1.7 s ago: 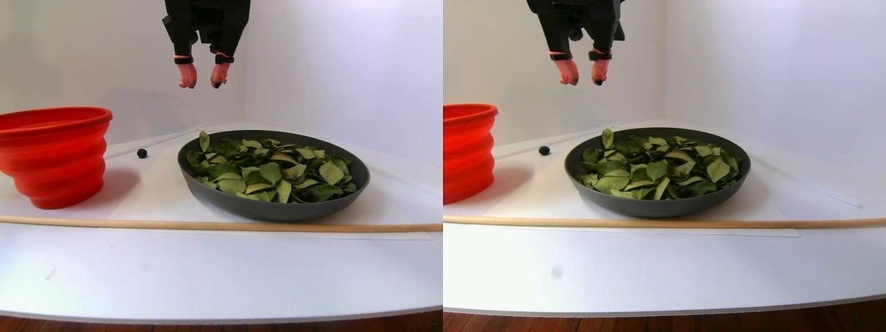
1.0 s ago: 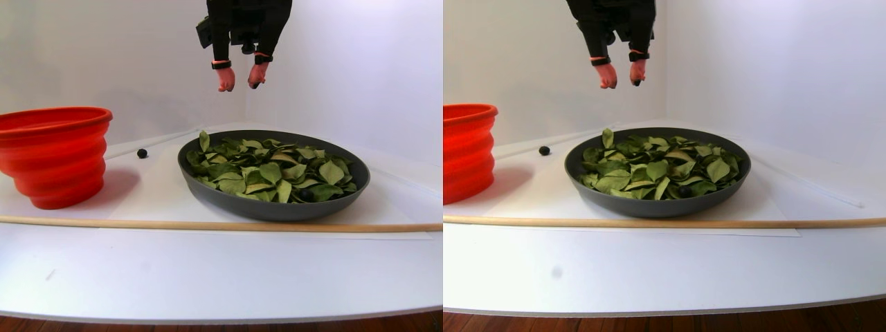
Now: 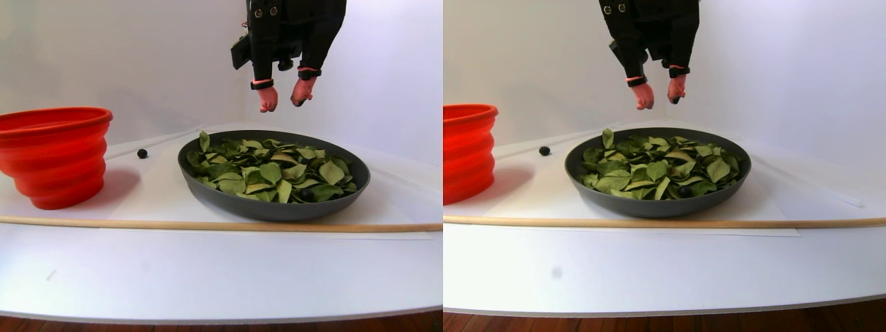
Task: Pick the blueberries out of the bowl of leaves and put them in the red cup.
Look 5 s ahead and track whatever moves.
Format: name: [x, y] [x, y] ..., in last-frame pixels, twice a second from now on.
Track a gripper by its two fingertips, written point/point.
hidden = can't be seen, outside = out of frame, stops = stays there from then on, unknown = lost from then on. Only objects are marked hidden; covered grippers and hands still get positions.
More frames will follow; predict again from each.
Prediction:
black gripper with pink fingertips: [269, 111]/[298, 105] [276, 127]/[305, 122] [283, 144]/[313, 138] [288, 160]/[317, 155] [287, 173]/[318, 168] [288, 183]/[320, 178] [291, 191]/[323, 186] [293, 195]/[323, 191] stops

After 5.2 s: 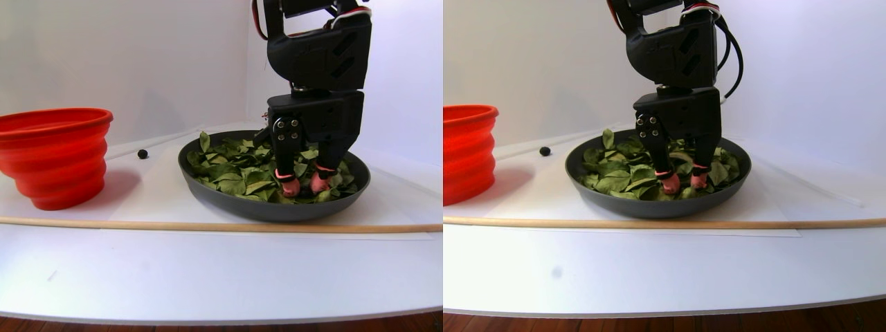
dark blueberry: [305, 191] [297, 180] [290, 167] [275, 152] [251, 136] [224, 126] [199, 117] [174, 112] [150, 111] [130, 105] [108, 97]
black gripper with pink fingertips: [292, 195]/[316, 191] [284, 185]/[308, 180] [278, 172]/[301, 165] [264, 156]/[286, 150] [239, 138]/[262, 134] [213, 128]/[235, 125] [188, 119]/[210, 117] [163, 114]/[185, 113] [138, 112]/[162, 112] [118, 107]/[141, 109] [97, 95]/[120, 101]

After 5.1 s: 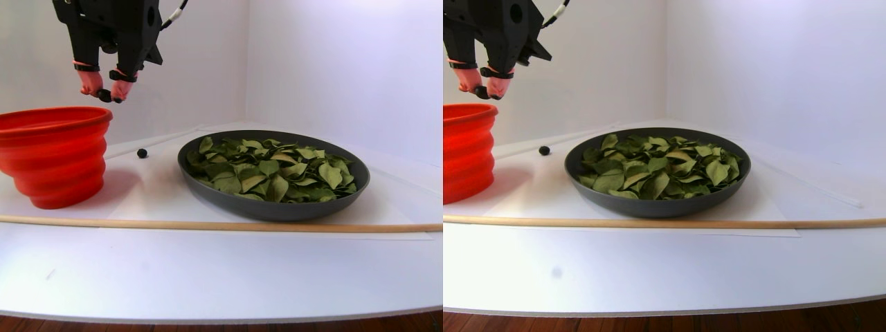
dark blueberry: [104, 95] [86, 93] hidden hidden hidden hidden hidden hidden hidden hidden hidden
black gripper with pink fingertips: [93, 94]/[116, 100] [75, 89]/[98, 95] [71, 86]/[98, 94] [107, 94]/[133, 100] [135, 92]/[162, 96] [162, 93]/[189, 95] [184, 95]/[210, 97] [212, 99]/[238, 98] [240, 97]/[265, 94] [261, 102]/[285, 97] [275, 112]/[302, 108]

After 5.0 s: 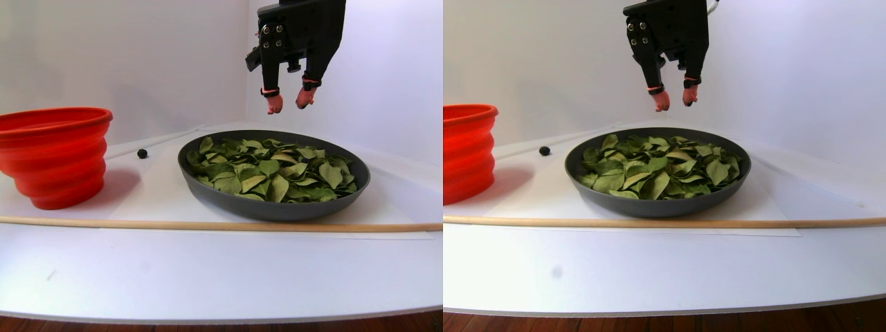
black gripper with pink fingertips: [275, 112]/[302, 108] [287, 118]/[313, 112] [293, 128]/[317, 122] [297, 138]/[320, 133] [299, 148]/[321, 143] [297, 154]/[320, 150] [294, 157]/[318, 153] [293, 160]/[317, 155] stops

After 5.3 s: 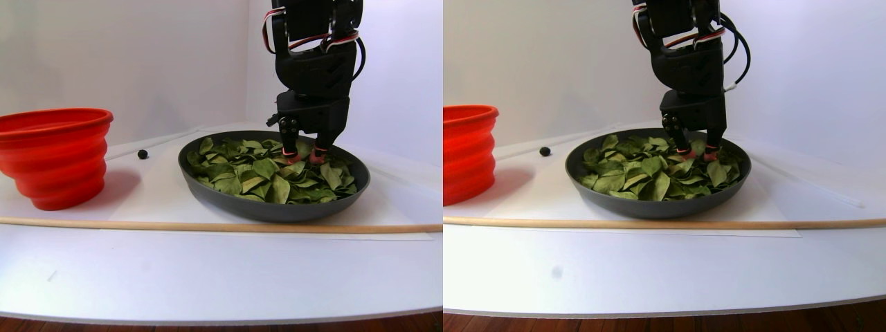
dark blueberry: hidden hidden hidden hidden [298, 159] [293, 151] [281, 142] [261, 131] [242, 123] [220, 114] [193, 105]
black gripper with pink fingertips: [292, 165]/[314, 163] [292, 165]/[313, 163] [293, 165]/[313, 162] [292, 165]/[310, 162] [288, 162]/[307, 158] [284, 154]/[303, 149] [271, 143]/[290, 140] [251, 132]/[269, 129] [232, 123]/[250, 121] [210, 114]/[228, 113] [184, 104]/[202, 105]

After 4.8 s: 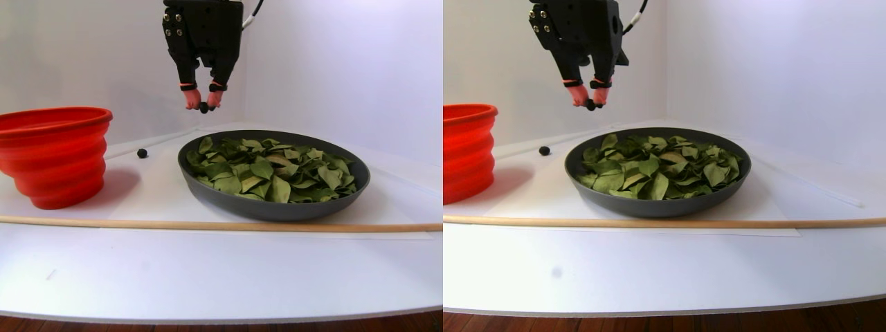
dark blueberry: [204, 108] [178, 100] [150, 91] [119, 86] [94, 84] [82, 83] hidden hidden hidden hidden hidden
black gripper with pink fingertips: [194, 108]/[212, 108] [169, 99]/[188, 101] [140, 90]/[159, 93] [110, 83]/[130, 88] [85, 80]/[106, 88] [76, 81]/[98, 89] [84, 85]/[109, 92] [93, 90]/[119, 95] [117, 88]/[143, 93] [146, 92]/[171, 95] [176, 93]/[201, 94]

